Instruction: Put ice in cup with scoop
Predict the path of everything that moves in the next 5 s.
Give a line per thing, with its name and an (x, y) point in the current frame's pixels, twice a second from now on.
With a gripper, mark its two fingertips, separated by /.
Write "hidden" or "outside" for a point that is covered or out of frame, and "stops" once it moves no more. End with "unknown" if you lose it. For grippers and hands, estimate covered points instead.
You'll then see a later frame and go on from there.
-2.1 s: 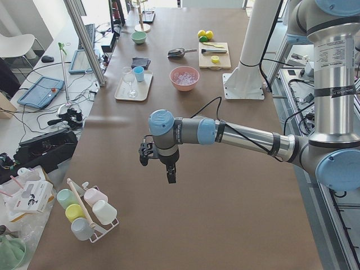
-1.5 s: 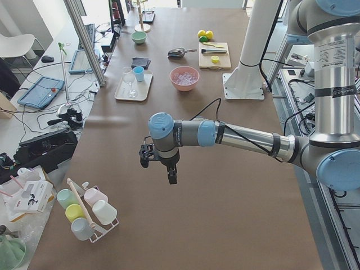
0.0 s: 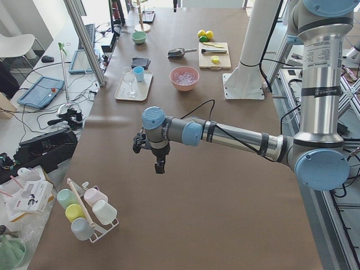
metal scoop: (179, 53) (179, 53) (179, 53) (179, 53) (179, 53) (179, 53) (179, 51) (176, 46) (171, 41) (167, 37) (168, 37)
robot's left gripper: (162, 172)/(166, 155) (161, 167)/(165, 151) (159, 153)/(167, 139) (159, 134)/(171, 124) (163, 120)/(176, 114) (170, 108)/(183, 104) (179, 101)/(192, 98) (177, 99)/(191, 97) (174, 96)/(188, 96) stops
robot's right gripper: (176, 12)/(175, 8) (180, 26)/(181, 21) (186, 41)/(187, 36) (190, 50)/(190, 43) (192, 55)/(191, 49) (192, 55)/(192, 51) (193, 53)/(193, 51) (189, 46)/(189, 45) (181, 35)/(180, 33) (182, 33)/(180, 31) (181, 30)/(180, 29)

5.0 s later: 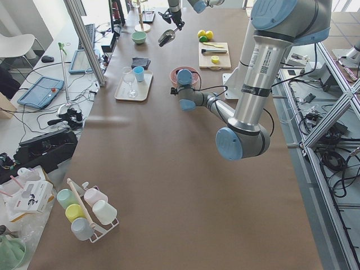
metal scoop: (168, 37) (171, 38) (175, 38) (181, 42) (188, 47) (191, 52) (191, 55) (191, 59) (191, 62) (191, 65) (191, 67)
robot's right gripper: (181, 30)/(179, 28) (181, 27)/(179, 26) (186, 25)/(184, 24) (193, 28)/(191, 27) (200, 33)/(198, 32) (204, 35)/(202, 34) (205, 38)/(202, 37) (203, 42)/(201, 40) (203, 46)/(201, 45) (203, 52)/(201, 50) (203, 53)/(201, 52)

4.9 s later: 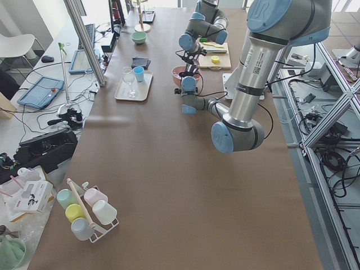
metal scoop: (191, 67) (192, 67) (192, 68) (192, 68) (192, 69) (192, 69) (192, 69) (192, 67) (190, 66) (188, 63) (185, 61)
robot's left gripper: (179, 93)/(191, 92) (178, 93)/(191, 92) (178, 93)/(191, 93) (178, 94)/(191, 93) (178, 94)/(191, 94) (177, 93)/(190, 93) (174, 91)/(187, 91) (170, 91)/(183, 90) stops
robot's right gripper: (203, 53)/(201, 52) (203, 55)/(201, 53) (202, 59)/(200, 58) (202, 59)/(200, 58) (202, 59)/(200, 58) (202, 60)/(199, 59) (200, 62)/(198, 61) (201, 61)/(198, 60) (200, 60)/(197, 59) (198, 59)/(196, 58) (197, 58)/(195, 57)

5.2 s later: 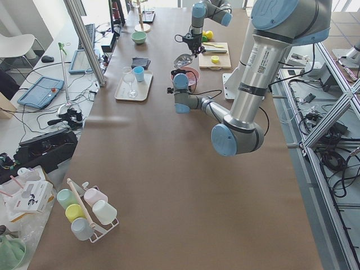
metal scoop: (184, 60) (177, 56) (168, 54) (158, 51) (152, 51) (150, 54) stops
robot's right gripper: (196, 57)/(194, 56) (192, 55)/(190, 54) (183, 52)/(181, 50) (174, 49)/(173, 47) (168, 50)/(167, 49) (165, 52)/(164, 50) (165, 52)/(164, 50) (165, 51)/(164, 49) (164, 49)/(162, 47) (164, 48)/(162, 46) (165, 45)/(164, 44)

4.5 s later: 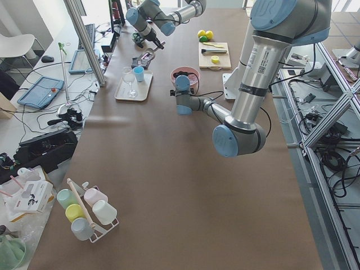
metal scoop: (147, 57) (148, 55) (149, 54) (150, 53) (150, 52) (154, 39) (159, 26) (166, 32) (173, 41) (178, 47) (180, 50)
robot's left gripper: (175, 95)/(188, 94) (175, 95)/(188, 94) (175, 95)/(188, 94) (175, 95)/(188, 94) (175, 95)/(188, 94) (169, 101)/(182, 99) (160, 119)/(173, 115) (153, 140)/(166, 132) (155, 163)/(165, 149) (162, 186)/(168, 167) (171, 201)/(173, 181)
robot's right gripper: (164, 48)/(163, 46) (165, 45)/(164, 44) (166, 43)/(164, 42) (166, 43)/(164, 42) (166, 42)/(165, 40) (168, 34)/(166, 32) (175, 24)/(174, 22) (182, 32)/(182, 30) (189, 44)/(189, 43) (194, 49)/(194, 48) (195, 52)/(195, 50)

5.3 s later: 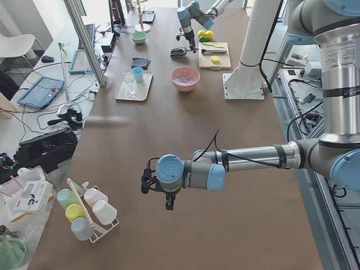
robot's left gripper: (171, 203)/(173, 182) (170, 205)/(172, 184) (169, 206)/(172, 185) (169, 206)/(172, 185) (169, 205)/(172, 184) (169, 205)/(172, 185) (168, 210)/(171, 189) stops
robot's right gripper: (195, 53)/(195, 51) (195, 54)/(195, 51) (194, 53)/(194, 47) (186, 45)/(187, 39) (180, 28)/(180, 22) (181, 8)/(180, 3) (183, 5)/outside stops

